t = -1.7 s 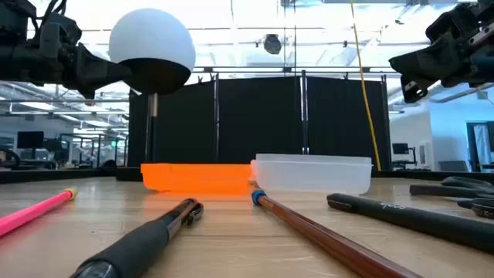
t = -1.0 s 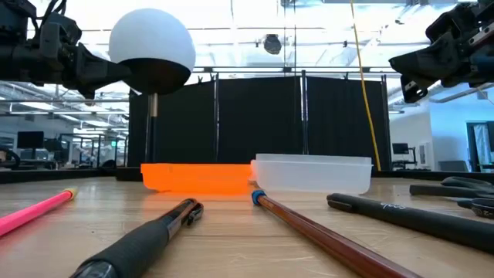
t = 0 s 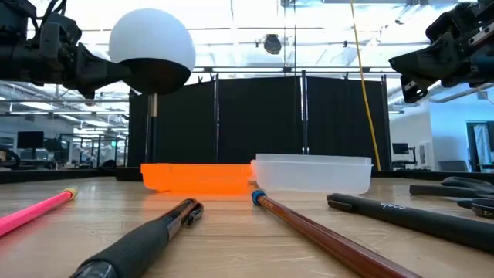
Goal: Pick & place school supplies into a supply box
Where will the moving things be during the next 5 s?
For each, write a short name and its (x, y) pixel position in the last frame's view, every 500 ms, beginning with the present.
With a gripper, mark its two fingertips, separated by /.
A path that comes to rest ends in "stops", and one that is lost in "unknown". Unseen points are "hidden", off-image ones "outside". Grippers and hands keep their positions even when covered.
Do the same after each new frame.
robot's left gripper: (131, 74)/(130, 71) (131, 74)/(130, 71) (131, 74)/(130, 71) (131, 74)/(130, 71) (131, 74)/(130, 71) (131, 74)/(130, 72) (131, 71)/(130, 68) (131, 59)/(130, 55) (122, 66)/(122, 64) outside outside

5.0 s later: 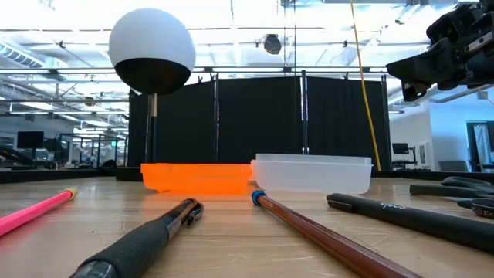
pink highlighter: hidden hidden hidden hidden (52, 154) (157, 189) (153, 191) stops
robot's left gripper: outside outside outside outside outside (121, 133)/(122, 132) (107, 51)/(107, 51) (100, 36)/(100, 36) (74, 28)/(74, 28) (63, 55)/(63, 55) (88, 37)/(85, 37)
robot's right gripper: (394, 76)/(394, 76) (394, 76)/(394, 76) (394, 76)/(394, 76) (394, 76)/(394, 76) (394, 76)/(394, 76) (394, 77)/(394, 77) (393, 78)/(393, 78) (392, 74)/(392, 74) (391, 51)/(391, 51) (383, 51)/(383, 51) (376, 48)/(376, 48)

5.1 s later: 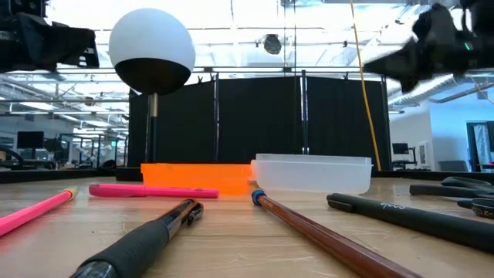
black scissors: (463, 188) (463, 188) (463, 188) (463, 188) (462, 189) (461, 190) (459, 192) (458, 192) (448, 172) (417, 136) (333, 113)
robot's left gripper: (93, 34)/(90, 33) (121, 59)/(119, 59) (123, 53)/(122, 53) (122, 50)/(121, 50) (120, 46)/(119, 45) (121, 50)/(119, 49) (121, 50)/(119, 49) (121, 49)/(119, 49) (121, 51)/(119, 50) stops
robot's right gripper: (369, 52)/(369, 52) (328, 12)/(328, 12) (398, 12)/(398, 12) (470, 107)/(478, 107) (433, 146)/(472, 142) (441, 181)/(471, 177) (435, 203)/(459, 202) (481, 234)/(489, 233) (433, 165)/(439, 166) (381, 109)/(385, 111) (309, 81)/(311, 84)

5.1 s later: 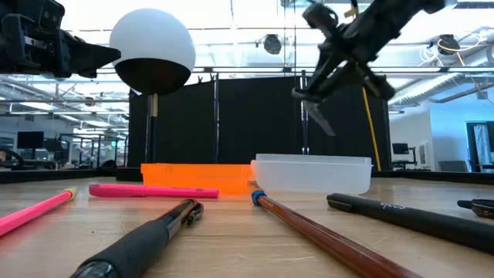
black scissors: (313, 108) (306, 150) hidden hidden hidden hidden hidden hidden hidden hidden hidden
robot's left gripper: (121, 54)/(119, 53) (121, 54)/(119, 53) (121, 54)/(119, 53) (121, 55)/(119, 54) (121, 55)/(119, 54) (121, 55)/(120, 54) (128, 68)/(128, 67) (127, 84)/(126, 83) stops
robot's right gripper: (305, 88)/(307, 90) (297, 148)/(300, 150) (296, 171)/(306, 175) (290, 112)/(304, 125) (328, 42)/(331, 48) (354, 59)/(354, 60) (364, 71)/(363, 71) (364, 74)/(364, 74) (346, 51)/(346, 51) (212, 94)/(212, 94) (147, 117)/(152, 120)

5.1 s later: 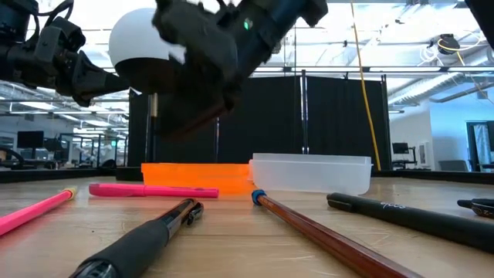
pink highlighter: (153, 191) (153, 191) (153, 191) (153, 191) (148, 173) (148, 125) (196, 77) (273, 101) hidden hidden hidden
translucent supply box with orange lid: (259, 175) (259, 175) (259, 175) (264, 175) (264, 175) (264, 175) (264, 175) (264, 175) (266, 175) (270, 175) (271, 175)
pink pencil with yellow end: (32, 212) (32, 212) (32, 212) (32, 212) (30, 212) (23, 212) stops
robot's right gripper: (150, 132)/(158, 134) (148, 144)/(158, 143) (157, 171)/(165, 167) (159, 198)/(167, 190) (165, 217)/(166, 216) (152, 146)/(154, 147) (212, 66)/(213, 68) (299, 75)/(301, 76) (283, 148)/(285, 149) (296, 166)/(300, 169) (282, 138)/(296, 149)

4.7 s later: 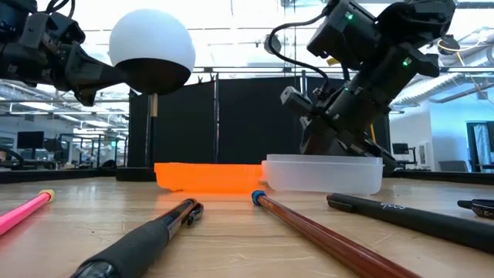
robot's left gripper: (128, 78)/(127, 76) (128, 80)/(127, 78) (121, 99)/(119, 98) (119, 91)/(118, 89) (127, 73)/(126, 72) (130, 99)/(130, 98) (127, 98)/(127, 96) (116, 92)/(116, 92) (13, 85)/(13, 85) outside outside
robot's right gripper: (292, 165)/(304, 173) (282, 97)/(292, 107) (333, 97)/(333, 98) (347, 88)/(347, 88) (359, 60)/(359, 60) (360, 54)/(360, 54) (381, 49)/(381, 49) (382, 42)/(382, 42) (382, 40)/(382, 40) (382, 44)/(382, 44) (382, 48)/(382, 48)

